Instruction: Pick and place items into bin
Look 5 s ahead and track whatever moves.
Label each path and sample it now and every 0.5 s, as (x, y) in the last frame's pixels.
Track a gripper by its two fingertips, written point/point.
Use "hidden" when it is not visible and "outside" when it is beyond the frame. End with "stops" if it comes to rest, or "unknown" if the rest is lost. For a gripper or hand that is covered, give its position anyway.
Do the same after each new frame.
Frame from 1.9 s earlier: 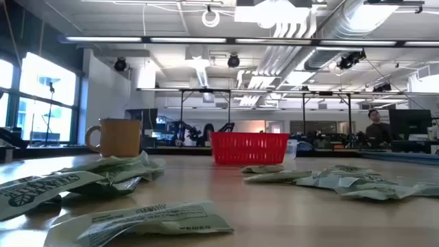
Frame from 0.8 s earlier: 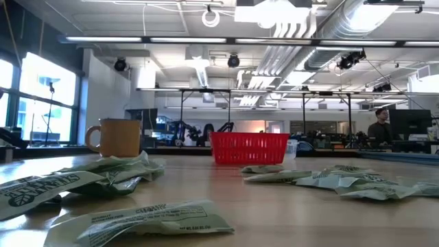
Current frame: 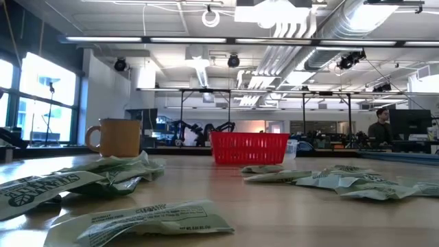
pale green sweetener packet: (350, 170) (350, 170) (350, 170) (350, 170) (350, 170) (350, 170) (351, 170) (342, 163) (293, 134) hidden hidden
robot's left gripper: outside outside outside outside outside (106, 11)/outside (101, 29)/(100, 6) (102, 36)/(104, 16) (103, 37)/(106, 18) (99, 43)/(102, 25) (100, 104)/(113, 96)
robot's right gripper: outside outside outside outside outside (309, 67)/(315, 72) (347, 134)/(339, 137) (367, 180)/(354, 177) (312, 159)/(313, 159) (242, 118)/(244, 118) (267, 102)/(273, 102)

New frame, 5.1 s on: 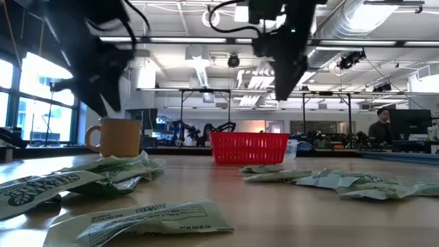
pale green sweetener packet: (422, 183) (422, 183) (422, 183) (422, 183) (422, 183) (419, 180) (413, 175) (338, 140) (251, 86) hidden hidden
pale green sweetener packet: (431, 190) (431, 190) (431, 190) (431, 190) (431, 190) (430, 188) (428, 185) (393, 175) (370, 171) stops
robot's left gripper: (107, 119)/(123, 114) (110, 162)/(127, 161) (183, 108)/(185, 108) (230, 115)/(234, 108) (192, 88)/(195, 79) (180, 80)/(182, 74) (175, 82)/(177, 77) (169, 82)/(171, 77) (164, 73)/(166, 67) (136, 116)/(135, 113) (137, 138)/(129, 136)
robot's right gripper: (280, 100)/(285, 100) (315, 111)/(323, 111) (316, 113)/(321, 116) (359, 128)/(356, 132) outside/(437, 112) outside outside (325, 132)/(325, 132) (242, 110)/(245, 112) (270, 112)/(271, 113) (313, 128)/(309, 127)

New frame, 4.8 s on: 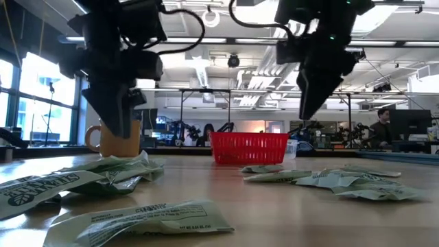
pale green sweetener packet: hidden hidden hidden hidden hidden hidden hidden (394, 134) (316, 116) hidden hidden
robot's left gripper: (130, 136)/(121, 133) (132, 158)/(123, 158) (155, 154)/(155, 154) (230, 82)/(230, 80) (210, 99)/(213, 91) (173, 107)/(173, 103) (161, 114)/(160, 111) (159, 114)/(157, 111) (137, 108)/(133, 102) (103, 109)/(105, 96) (87, 127)/(104, 116)
robot's right gripper: (305, 120)/(301, 119) (307, 131)/(306, 128) (304, 130)/(305, 127) (308, 115)/(310, 112) (399, 135)/(375, 140) outside outside outside (278, 99)/(279, 99) (249, 106)/(259, 118) (276, 118)/(288, 127)

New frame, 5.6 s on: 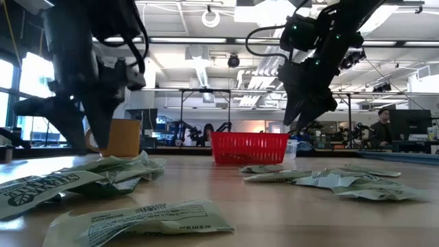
robot's left gripper: (82, 155)/(105, 150) (86, 168)/(97, 168) (192, 116)/(194, 116) (239, 114)/(242, 111) (197, 111)/(204, 108) (147, 127)/(143, 120) (136, 110)/(133, 101) (136, 110)/(137, 103) (130, 106)/(138, 96) (122, 112)/(132, 100) (89, 137)/(110, 130)
robot's right gripper: (284, 125)/(295, 130) (287, 127)/(298, 131) (303, 121)/(311, 124) (318, 116)/(322, 120) (343, 109)/(338, 116) (386, 131)/(381, 139) (364, 189)/(366, 185) (323, 162)/(324, 162) (239, 114)/(243, 117) (248, 117)/(258, 127) (301, 141)/(300, 142)

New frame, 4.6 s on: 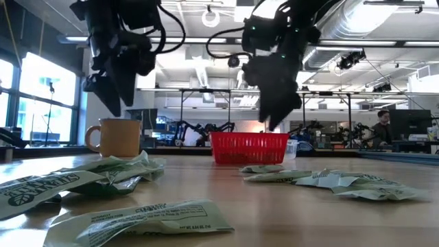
robot's left gripper: (116, 116)/(130, 105) (91, 145)/(115, 138) (101, 172)/(129, 169) (137, 162)/(138, 162) (162, 122)/(166, 121) (143, 142)/(162, 138) (141, 165)/(151, 166) (218, 103)/(221, 102) (240, 110)/(250, 105) (175, 130)/(173, 129) (149, 118)/(145, 116)
robot's right gripper: (262, 123)/(270, 130) (312, 150)/(310, 148) (337, 163)/(336, 158) (317, 124)/(325, 123) (315, 119)/(326, 119) (313, 118)/(323, 118) (312, 118)/(323, 118) (312, 118)/(323, 118) (315, 115)/(320, 117) (349, 100)/(346, 119) (369, 165)/(363, 163)

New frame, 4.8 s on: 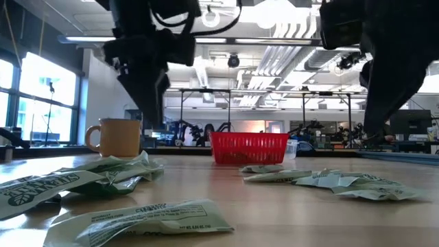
pale green sweetener packet: (367, 180) (366, 178) (403, 155) (268, 94) (246, 148) hidden hidden hidden hidden hidden hidden
pale green sweetener packet: (89, 168) (89, 168) (89, 168) (89, 168) (89, 168) (89, 168) (89, 168) (91, 164) (155, 114) (153, 112) hidden
pale green sweetener packet: (129, 161) (129, 161) (129, 161) (129, 161) (129, 161) (129, 161) (129, 161) (129, 161) (178, 125) (168, 133) (158, 149)
robot's left gripper: (159, 126)/(154, 125) (134, 113)/(132, 113) (131, 114)/(129, 114) (129, 115)/(128, 114) (96, 118)/(95, 116) (23, 169)/outside (89, 155)/(61, 156) (92, 180)/(80, 182) (150, 123)/(150, 122) (160, 117)/(159, 116) (153, 124)/(149, 120)
robot's right gripper: (368, 122)/(365, 135) (338, 183)/(341, 177) (368, 169)/(369, 169) (253, 95)/(254, 95) (233, 112)/(248, 122) (245, 93)/(254, 105) (282, 109)/(284, 114) (308, 134)/(305, 131) (320, 130)/(322, 129) (316, 109)/(322, 109) (314, 109)/(320, 108)

